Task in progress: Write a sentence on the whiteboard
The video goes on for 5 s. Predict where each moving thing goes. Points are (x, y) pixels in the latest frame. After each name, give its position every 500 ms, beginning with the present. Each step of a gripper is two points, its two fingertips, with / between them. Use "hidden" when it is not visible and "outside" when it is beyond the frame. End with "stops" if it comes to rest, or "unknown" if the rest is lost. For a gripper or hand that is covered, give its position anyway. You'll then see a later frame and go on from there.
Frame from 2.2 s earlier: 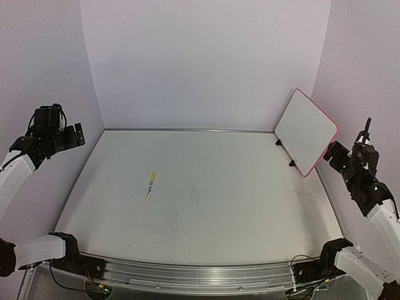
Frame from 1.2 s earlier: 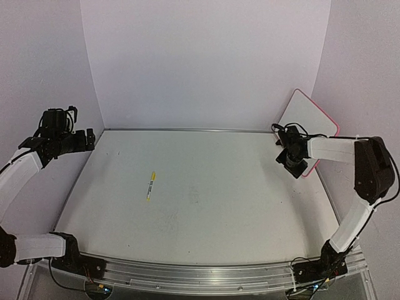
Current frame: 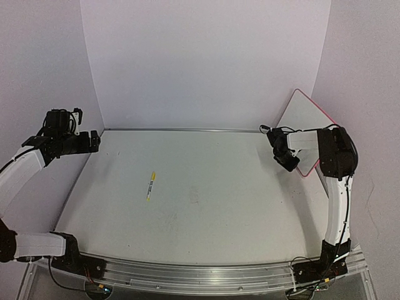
pink-framed whiteboard: (305, 132) (305, 132) (305, 132) (305, 132) (305, 132) (305, 132) (305, 132) (306, 132) (305, 131) (303, 131) (285, 133)
right gripper: (276, 158)/(291, 171) (276, 158)/(291, 171) (276, 159)/(291, 172) (274, 161)/(290, 173) (271, 165)/(289, 175) (275, 159)/(292, 170) (280, 160)/(293, 168) (284, 161)/(292, 167) (285, 162)/(292, 167) (285, 164)/(292, 169) (271, 170)/(279, 174)

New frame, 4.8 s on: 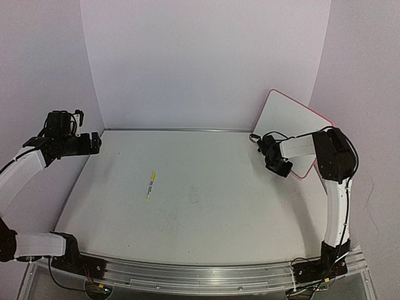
pink-framed whiteboard: (292, 133) (264, 138) (232, 145) (216, 149) stops
yellow marker cap: (153, 176) (153, 176) (153, 176) (153, 176) (153, 176) (153, 176) (153, 176) (152, 177) (151, 178) (150, 178) (144, 174)
left gripper: (97, 133)/(99, 152) (97, 133)/(99, 153) (98, 133)/(100, 153) (106, 137)/(108, 156) (125, 146)/(127, 163) (144, 155)/(146, 170) (153, 158)/(154, 173) (154, 163)/(153, 175) (154, 168)/(151, 177) (154, 173)/(149, 178) (145, 169)/(144, 173)
right gripper: (276, 168)/(284, 172) (257, 176)/(263, 180) (236, 185)/(239, 190) (226, 190)/(228, 197) (228, 189)/(230, 200) (229, 187)/(231, 203) (235, 183)/(236, 199) (234, 183)/(235, 199) (231, 183)/(232, 199) (229, 183)/(230, 199) (201, 182)/(204, 197)

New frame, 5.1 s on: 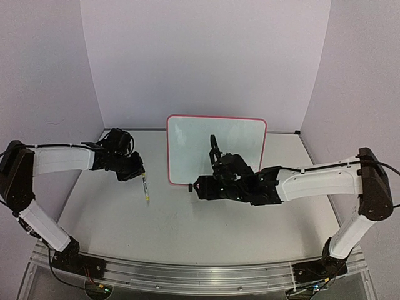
white marker pen: (145, 186) (147, 182) (148, 181) (150, 179) (162, 180) (176, 175) (177, 180) stops
yellow marker cap: (143, 172) (141, 169) (141, 168) (142, 166) (152, 168) (161, 167) (159, 174) stops
left gripper: (143, 168)/(143, 172) (141, 167)/(139, 170) (142, 166)/(139, 170) (143, 164)/(140, 168) (147, 158)/(135, 173) (158, 159)/(148, 171) (163, 166)/(158, 178) (163, 169)/(160, 177) (162, 170)/(161, 179) (162, 171)/(161, 180) (161, 173)/(159, 179)
right gripper: (195, 182)/(199, 197) (157, 190)/(163, 204) (144, 186)/(150, 199) (147, 181)/(151, 192) (162, 180)/(164, 188) (180, 181)/(181, 186) (182, 187)/(183, 192) (180, 188)/(180, 192) (179, 188)/(180, 192) (181, 190)/(181, 194) (182, 191)/(183, 195)

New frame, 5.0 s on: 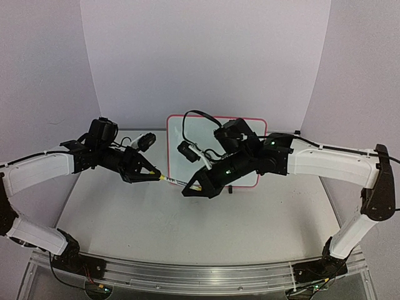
white marker pen: (177, 182) (177, 172) (174, 164) (173, 163) (173, 169) (174, 171) (175, 171) (176, 170) (176, 170) (179, 170) (190, 169)
yellow marker cap: (157, 175) (155, 168) (153, 163) (151, 161) (151, 167) (153, 168) (154, 167) (154, 167) (154, 167) (154, 166) (151, 171)
left gripper: (161, 173)/(159, 179) (159, 166)/(158, 171) (157, 160)/(157, 166) (155, 159)/(155, 164) (156, 164)/(155, 170) (157, 166)/(156, 172) (159, 165)/(158, 171) (159, 164)/(158, 170) (159, 164)/(158, 170) (158, 164)/(157, 169) (156, 169)/(155, 174)
right gripper: (182, 191)/(183, 195) (182, 178)/(182, 183) (173, 164)/(173, 169) (168, 161)/(168, 165) (168, 162)/(168, 166) (168, 164)/(168, 168) (168, 164)/(168, 168) (170, 163)/(170, 168) (171, 165)/(171, 170) (174, 168)/(174, 172) (186, 167)/(186, 171)

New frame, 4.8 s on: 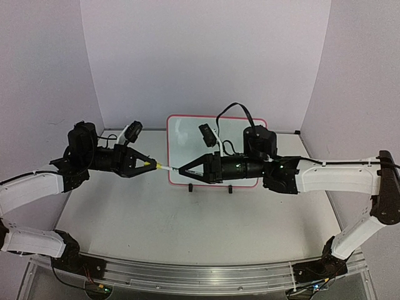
white marker pen: (183, 171) (201, 167) (219, 163) (223, 165) (220, 168) (219, 168) (219, 167) (219, 165) (217, 168) (209, 164) (196, 156)
yellow marker cap: (152, 165) (149, 180) (146, 196) (146, 206) (146, 213) (146, 216) stops
left gripper: (157, 163)/(156, 168) (154, 178)/(153, 184) (152, 194)/(150, 199) (153, 201)/(146, 205) (155, 204)/(142, 208) (160, 190)/(147, 194) (165, 165)/(158, 169) (171, 140)/(169, 144) (170, 143)/(169, 147) (171, 144)/(169, 148) (171, 138)/(170, 142)
right gripper: (179, 168)/(179, 172) (196, 164)/(196, 169) (214, 160)/(213, 165) (217, 162)/(216, 166) (214, 166)/(213, 169) (213, 166)/(213, 170) (213, 164)/(213, 168) (214, 163)/(213, 167) (212, 166)/(212, 170) (204, 163)/(203, 167) (191, 154)/(191, 158)

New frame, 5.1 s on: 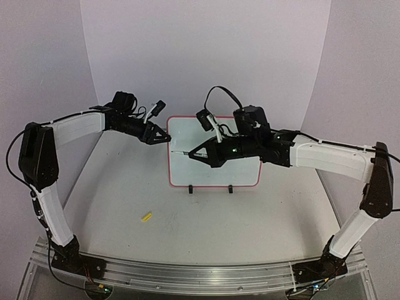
white marker pen: (194, 154) (197, 146) (194, 143) (197, 145) (195, 144) (194, 144) (193, 142) (194, 137) (197, 142) (199, 139) (200, 132)
left gripper: (171, 137)/(171, 141) (174, 139)/(173, 143) (176, 143)/(175, 146) stops
right gripper: (189, 152)/(189, 156) (193, 144)/(193, 148) (190, 142)/(190, 145) (193, 144)/(193, 147) (192, 143)/(192, 146) (191, 142)/(191, 146) (191, 140)/(191, 144) (191, 135)/(191, 139) (193, 140)/(193, 144) (195, 137)/(195, 141) (197, 130)/(196, 133)

